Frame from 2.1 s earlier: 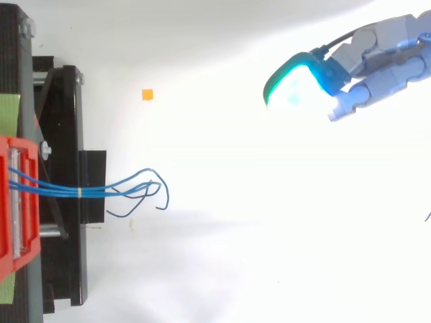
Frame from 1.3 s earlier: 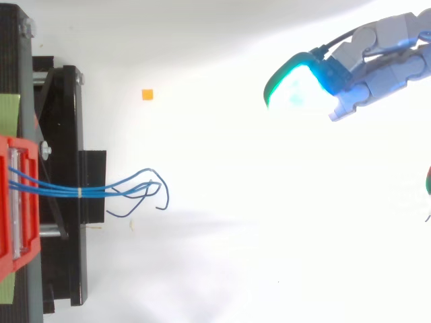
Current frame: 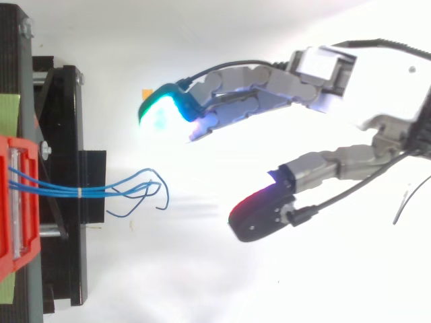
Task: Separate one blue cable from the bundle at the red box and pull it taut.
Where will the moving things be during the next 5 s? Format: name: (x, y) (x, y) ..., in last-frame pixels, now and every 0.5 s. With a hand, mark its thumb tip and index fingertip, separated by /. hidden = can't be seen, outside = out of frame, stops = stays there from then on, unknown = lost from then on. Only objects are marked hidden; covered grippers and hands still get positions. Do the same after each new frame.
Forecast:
blue cable: (101, 187) (101, 187) (101, 187) (101, 187) (101, 187) (101, 189) (102, 190) (101, 188) (103, 190) (105, 188) (111, 183)
robot hand: (225, 209)/(156, 140) (195, 201)/(129, 133) (174, 204)/(114, 155) (162, 223)/(96, 185) (157, 224)/(88, 197) (146, 222)/(85, 207) (141, 227)/(87, 216) (138, 219)/(86, 212) (136, 220)/(96, 219) (131, 221)/(99, 220) (128, 215)/(103, 217)

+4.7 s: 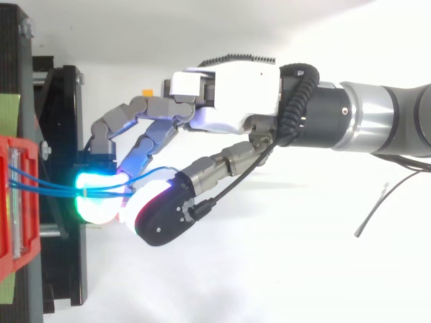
blue cable: (106, 186) (115, 180) (118, 176) (115, 176) (115, 177) (115, 179) (113, 183) (110, 189) (107, 190) (105, 194) (106, 197)
tied blue cable bundle: (104, 195) (108, 189) (110, 185) (109, 184) (110, 184) (109, 186) (108, 191) (106, 196) (104, 197) (103, 200) (104, 203)
robot hand: (129, 221)/(99, 219) (128, 209)/(106, 215) (119, 196)/(107, 212) (123, 207)/(110, 209) (133, 224)/(115, 210) (125, 211)/(115, 211) (118, 202)/(110, 215) (117, 204)/(104, 219) (111, 211)/(101, 218) (113, 210)/(106, 221) (115, 215)/(111, 223)

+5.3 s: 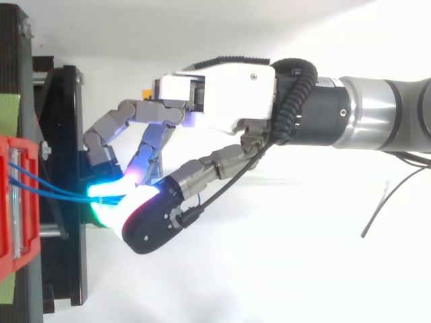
blue cable: (110, 196) (111, 197) (113, 191) (110, 197) (106, 203) (106, 208) (107, 211) (109, 212) (109, 213) (107, 215) (110, 216)
tied blue cable bundle: (106, 203) (108, 203) (110, 200) (107, 204) (105, 208) (104, 213) (104, 216) (105, 218) (105, 219) stops
robot hand: (116, 227)/(114, 223) (112, 218)/(116, 225) (103, 209)/(116, 219) (109, 222)/(116, 219) (116, 236)/(116, 219) (119, 245)/(114, 223) (124, 253)/(111, 226) (119, 250)/(110, 228) (114, 249)/(108, 229) (121, 260)/(107, 231) (128, 266)/(107, 231)

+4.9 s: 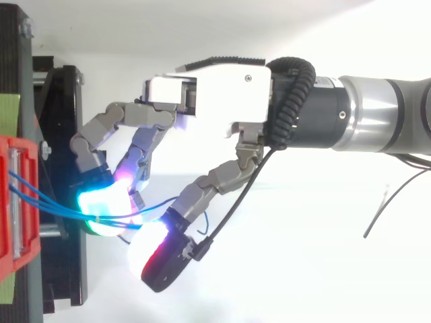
blue cable: (110, 216) (112, 216) (106, 219) (104, 220) (111, 216) (114, 213) (119, 205) (112, 209) (113, 194) (114, 187) (114, 185)
robot hand: (133, 270)/(108, 231) (108, 248)/(106, 231) (110, 256)/(104, 232) (110, 258)/(105, 232) (102, 246)/(103, 229) (95, 237)/(102, 228) (85, 220)/(106, 227) (101, 250)/(110, 229) (86, 220)/(109, 229) (87, 223)/(108, 230) (100, 248)/(107, 231)

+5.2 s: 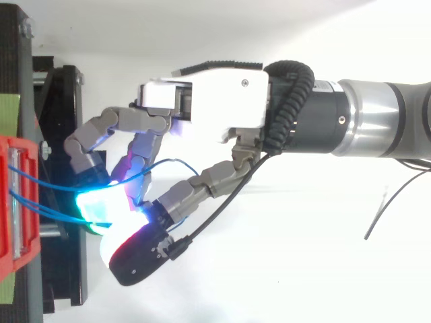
tied blue cable bundle: (108, 225) (106, 231) (105, 234) (107, 231) (105, 227) (108, 225) (110, 225) (111, 225) (109, 225) (109, 228) (108, 230)
robot hand: (104, 258)/(107, 231) (108, 264)/(107, 233) (108, 267)/(107, 235) (103, 259)/(110, 233) (117, 275)/(109, 231) (108, 265)/(108, 233) (94, 249)/(107, 234) (92, 247)/(105, 235) (96, 254)/(105, 236) (102, 264)/(104, 237) (100, 259)/(102, 239)

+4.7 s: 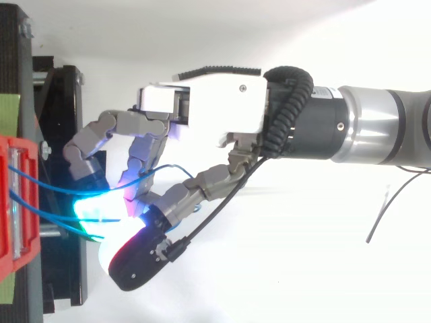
blue cable: (113, 189) (113, 190) (114, 191) (114, 192) (114, 194) (114, 196) (115, 196) (115, 196) (111, 186) (112, 171) (119, 159)
tied blue cable bundle: (108, 229) (107, 231) (105, 233) (103, 237) (100, 243) (98, 250) (97, 252) (96, 254) (96, 254) (95, 253) (92, 253)
robot hand: (103, 265)/(103, 238) (98, 255)/(102, 239) (93, 244)/(100, 240) (95, 244)/(100, 241) (105, 260)/(99, 243) (116, 276)/(99, 244) (120, 280)/(98, 245) (124, 285)/(97, 246) (114, 280)/(97, 245) (101, 271)/(93, 240) (94, 264)/(89, 233)

